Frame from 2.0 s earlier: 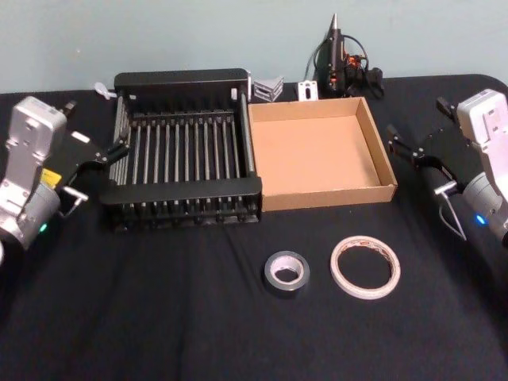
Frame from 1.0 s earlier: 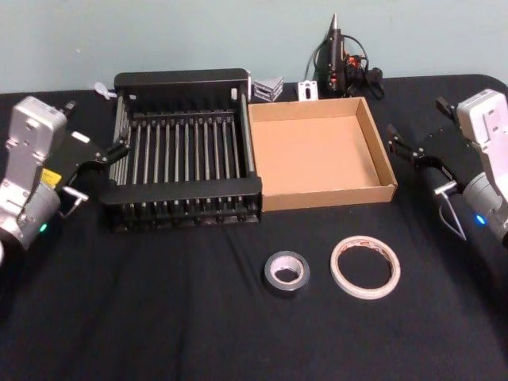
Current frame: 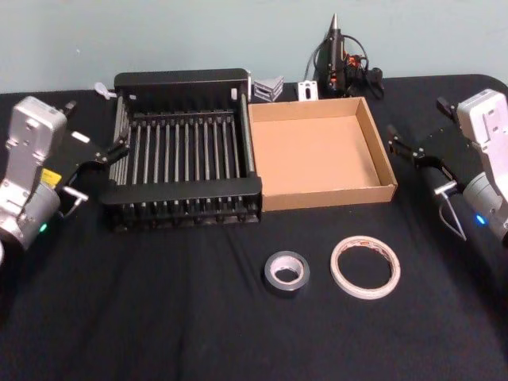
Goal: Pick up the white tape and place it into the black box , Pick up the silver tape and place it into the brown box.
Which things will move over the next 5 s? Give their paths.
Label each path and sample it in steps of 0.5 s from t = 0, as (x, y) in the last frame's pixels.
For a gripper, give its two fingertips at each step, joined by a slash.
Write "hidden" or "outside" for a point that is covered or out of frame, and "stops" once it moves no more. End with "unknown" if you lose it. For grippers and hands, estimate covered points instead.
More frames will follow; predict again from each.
robot's right gripper: (393, 121)/(439, 97) (392, 115)/(439, 92) (386, 136)/(433, 114) (379, 184)/(424, 161) (379, 228)/(422, 205) (374, 249)/(414, 224) (368, 252)/(407, 227) (368, 254)/(406, 229) (367, 258)/(405, 234) (367, 261)/(406, 236) (371, 257)/(401, 238)

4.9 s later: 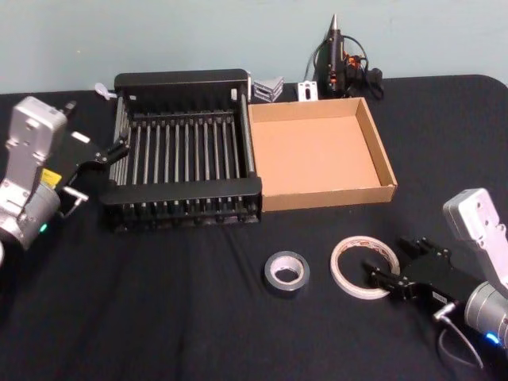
white tape roll: (365, 268) (367, 272) (367, 275) (372, 248) (367, 191) (334, 137) (280, 112) (247, 107) (228, 116) (209, 124) (208, 141)
robot's right gripper: (370, 258)/(402, 237) (379, 252)/(394, 243) (386, 250)/(391, 247) (392, 223)/(397, 220) (389, 166)/(394, 163) (356, 112)/(361, 109) (305, 85)/(310, 82) (249, 69)/(253, 65) (223, 85)/(227, 82) (217, 101)/(221, 98) (215, 102)/(224, 95)

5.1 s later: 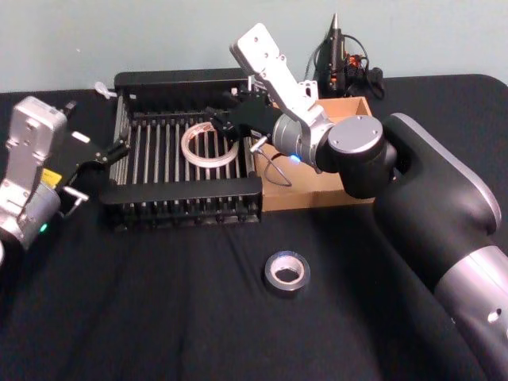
robot's right gripper: (213, 103)/(225, 93) (204, 110)/(233, 86) (209, 103)/(244, 76) (250, 89)/(289, 64) (292, 127)/(333, 100) (306, 188)/(345, 159) (295, 247)/(330, 214) (290, 255)/(324, 222) (288, 253)/(322, 221) (286, 257)/(319, 225) (285, 259)/(318, 227)

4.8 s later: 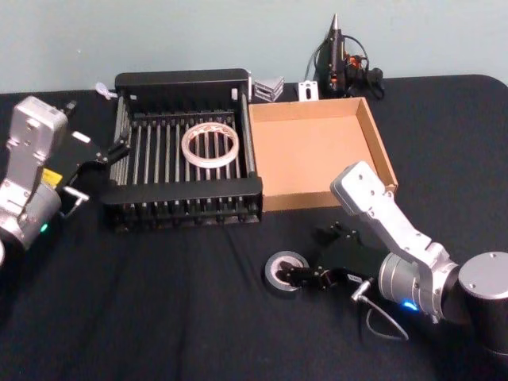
silver tape roll: (287, 274) (287, 274) (291, 270) (295, 266) (296, 255) (304, 214) (309, 172) (315, 130) (314, 134) (313, 141) (314, 143)
robot's right gripper: (285, 259)/(318, 227) (286, 258)/(316, 228) (294, 249)/(309, 235) (300, 245)/(306, 240) (299, 240)/(305, 234) (317, 181)/(323, 176) (329, 120)/(336, 116) (325, 102)/(333, 99) (323, 121)/(330, 119) (321, 121)/(329, 119) (312, 124)/(337, 115)

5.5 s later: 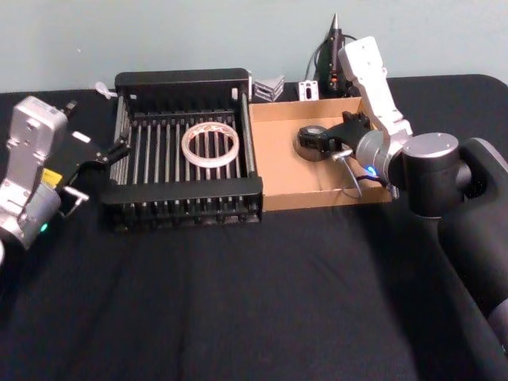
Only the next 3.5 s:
robot's right gripper: (305, 126)/(345, 112) (307, 103)/(349, 88) (324, 98)/(370, 77) (336, 138)/(380, 116) stops

